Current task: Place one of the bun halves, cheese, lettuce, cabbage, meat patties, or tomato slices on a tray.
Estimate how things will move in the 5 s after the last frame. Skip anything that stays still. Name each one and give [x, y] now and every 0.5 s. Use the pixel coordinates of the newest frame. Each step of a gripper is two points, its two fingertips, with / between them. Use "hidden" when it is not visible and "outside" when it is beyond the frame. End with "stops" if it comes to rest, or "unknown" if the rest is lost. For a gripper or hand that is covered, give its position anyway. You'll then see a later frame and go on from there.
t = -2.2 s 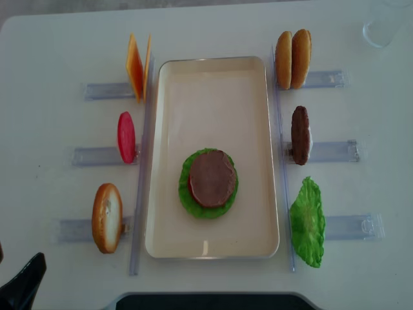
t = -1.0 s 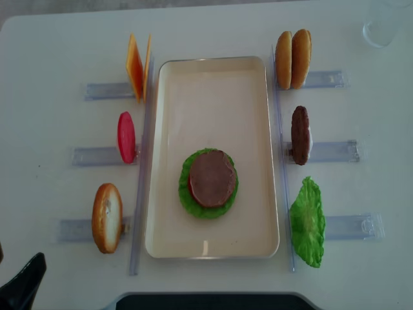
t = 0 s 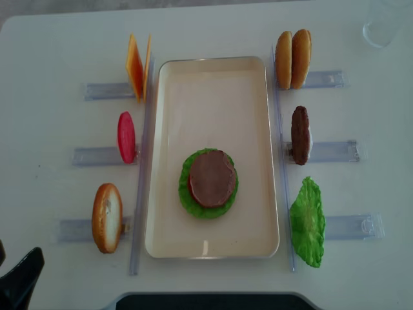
robot's left gripper: [8, 232]/[48, 234] outside/[23, 194] outside outside outside/[8, 26] outside/[29, 39] [8, 41]/[38, 31] [64, 41]/[94, 33] [113, 43]/[142, 33] [117, 53]/[146, 44] [126, 71]/[153, 63]

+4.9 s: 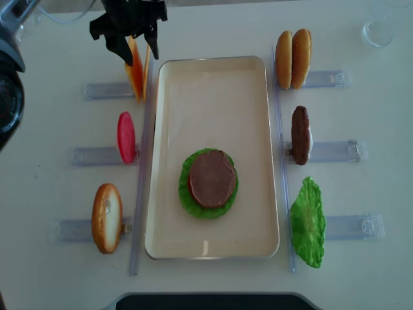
orange cheese slice: [146, 68] [146, 68] [146, 68] [146, 68] [146, 68] [146, 64] [146, 58] [145, 28] [138, 5] [101, 48] [75, 89]
robot's left gripper: [125, 69]/[152, 60] [124, 71]/[151, 63] [121, 70]/[147, 63] [122, 69]/[148, 62] [126, 72]/[150, 65] [136, 70]/[139, 69] [139, 57]/[141, 56] [133, 21]/[135, 20] outside [90, 35]/[92, 34] [49, 103]/[51, 102]

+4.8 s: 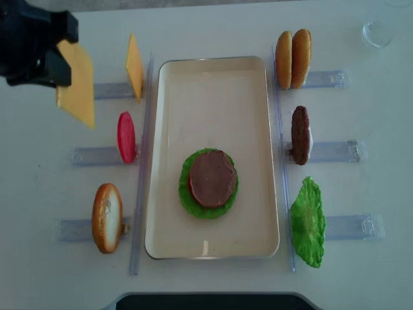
orange cheese slice: [75, 82] [75, 100] [76, 119] [137, 130] [179, 136] [191, 139] [190, 150] [199, 152] [202, 153] [206, 155] [209, 158]
robot's left gripper: [60, 86]/[63, 85] [51, 120]/[53, 119] [54, 123]/[56, 123] [133, 131]/[135, 130] [191, 124]/[193, 124] [195, 131]/[196, 130] [194, 144]/[195, 142] [202, 147]/[203, 146] [207, 157]/[209, 156] [207, 153]/[208, 152] [217, 163]/[218, 162]

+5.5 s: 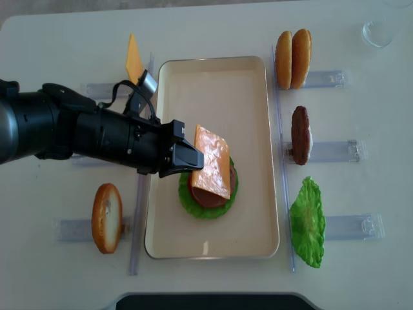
orange cheese slice: [211, 161] [213, 164] [215, 165] [214, 166] [212, 170] [212, 177] stops
robot's left gripper: [213, 160]/[215, 159] [215, 161]/[216, 160] [216, 164]/[217, 163] [215, 165]/[218, 162] [211, 170]/[222, 159] [205, 185]/[222, 167] [202, 190]/[219, 172] [199, 188]/[217, 170] [190, 204]/[209, 187] [202, 173]/[222, 157] [166, 99]/[191, 85]

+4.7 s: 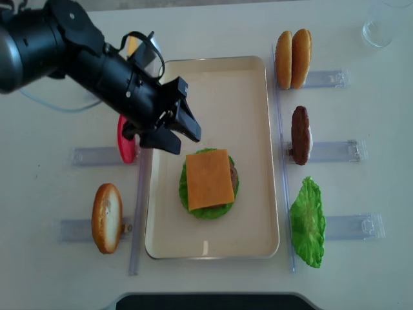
robot's left gripper: [191, 147]/[213, 132] [129, 75]/[158, 65] [84, 52]/[113, 41] outside/[26, 48] outside/[22, 46] outside outside outside outside outside/[14, 253] outside/[15, 246]

